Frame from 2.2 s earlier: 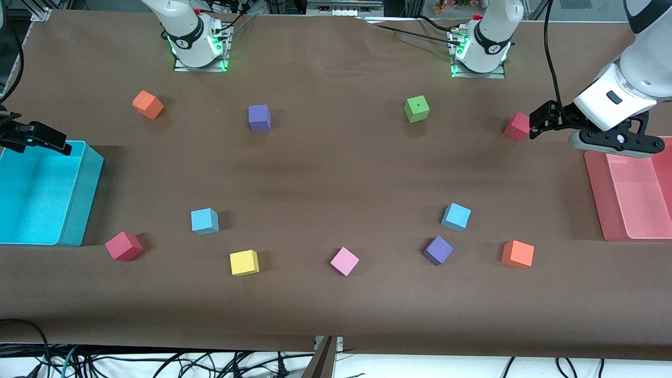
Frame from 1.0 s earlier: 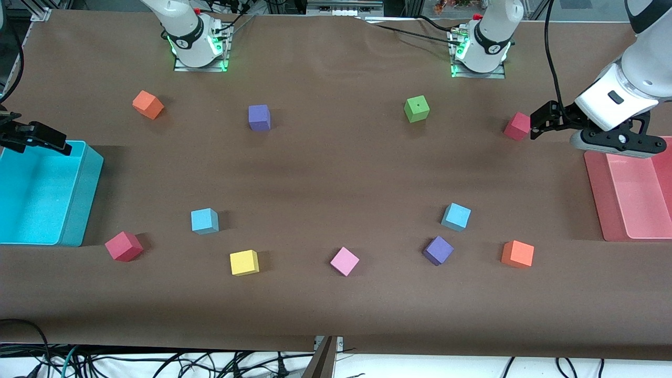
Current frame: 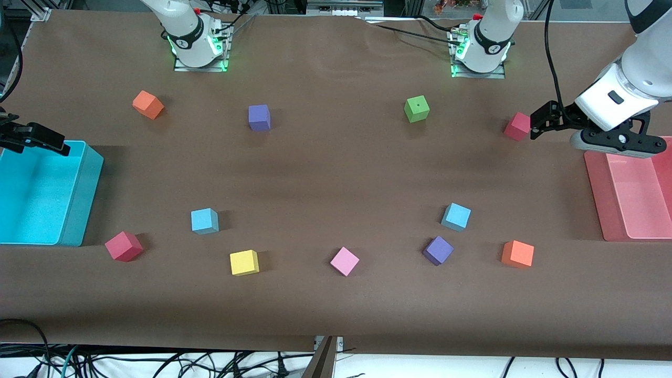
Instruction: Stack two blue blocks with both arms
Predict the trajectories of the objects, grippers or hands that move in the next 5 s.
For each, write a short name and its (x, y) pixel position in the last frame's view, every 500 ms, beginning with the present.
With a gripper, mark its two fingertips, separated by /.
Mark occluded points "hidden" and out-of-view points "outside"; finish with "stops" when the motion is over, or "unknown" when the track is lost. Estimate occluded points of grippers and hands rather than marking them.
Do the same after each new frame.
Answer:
light blue block: (205, 220) (205, 220) (205, 220) (205, 220) (205, 220) (205, 221) (205, 221) (211, 221) (245, 212) (308, 195) hidden
robot's right gripper: (28, 150)/(68, 153) (28, 150)/(68, 153) (28, 150)/(69, 153) (67, 171)/(105, 172) (143, 209)/(176, 206) (183, 222)/(212, 218) (190, 223)/(217, 218) (197, 226)/(214, 222) (237, 214)/(255, 213) (309, 190)/(327, 191) (336, 182)/(353, 183)

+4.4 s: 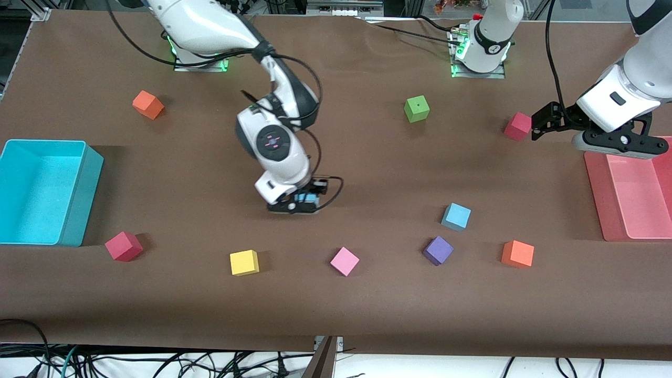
light blue block: (308, 195) hidden hidden hidden (350, 181) stops
robot's left gripper: (534, 137)/(577, 143) (532, 138)/(574, 144) (534, 138)/(576, 145) (519, 152)/(558, 161) (499, 188)/(532, 200) (483, 197)/(513, 208) (455, 207)/(483, 220) (448, 212)/(474, 226) (448, 215)/(468, 225) (450, 214)/(467, 220) (446, 208)/(463, 211)
robot's right gripper: (297, 195)/(314, 196) (332, 184)/(349, 185) (340, 181)/(358, 182) (329, 187)/(357, 184) (278, 215)/(304, 197) (283, 228)/(301, 203) (295, 229)/(307, 203) (311, 224)/(321, 197) (323, 214)/(331, 187) stops

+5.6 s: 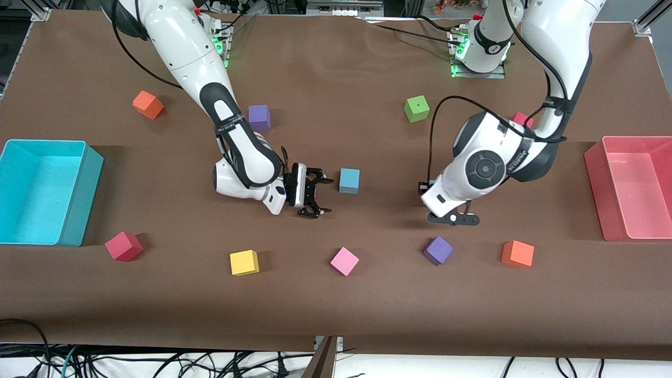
robot's left gripper: (425, 193)/(443, 195) (378, 180)/(397, 184) (354, 171)/(371, 175) (343, 172)/(360, 177) (339, 174)/(355, 179) (337, 172)/(360, 179) (337, 167)/(365, 175) (353, 152)/(385, 160) (430, 152)/(469, 152) (513, 136)/(558, 137) (556, 123)/(600, 124)
robot's right gripper: (331, 209)/(332, 182) (335, 207)/(337, 180) (333, 204)/(335, 177) (333, 203)/(335, 177) (333, 203)/(335, 177) (333, 203)/(335, 177) (334, 204)/(335, 178) (327, 209)/(329, 182) (305, 216)/(315, 188) (280, 227)/(299, 203) (219, 226)/(246, 209)

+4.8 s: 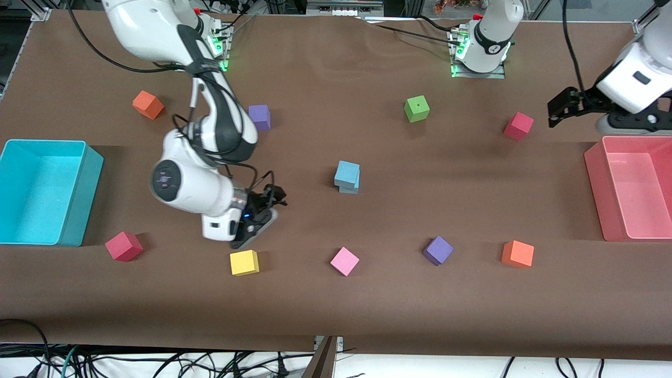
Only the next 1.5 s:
robot's left gripper: (550, 124)/(595, 125) (546, 123)/(591, 124) (540, 121)/(584, 123) (533, 134)/(576, 137)
robot's right gripper: (260, 224)/(284, 204) (166, 221)/(195, 208) (66, 201)/(102, 194) (46, 155)/(83, 157)

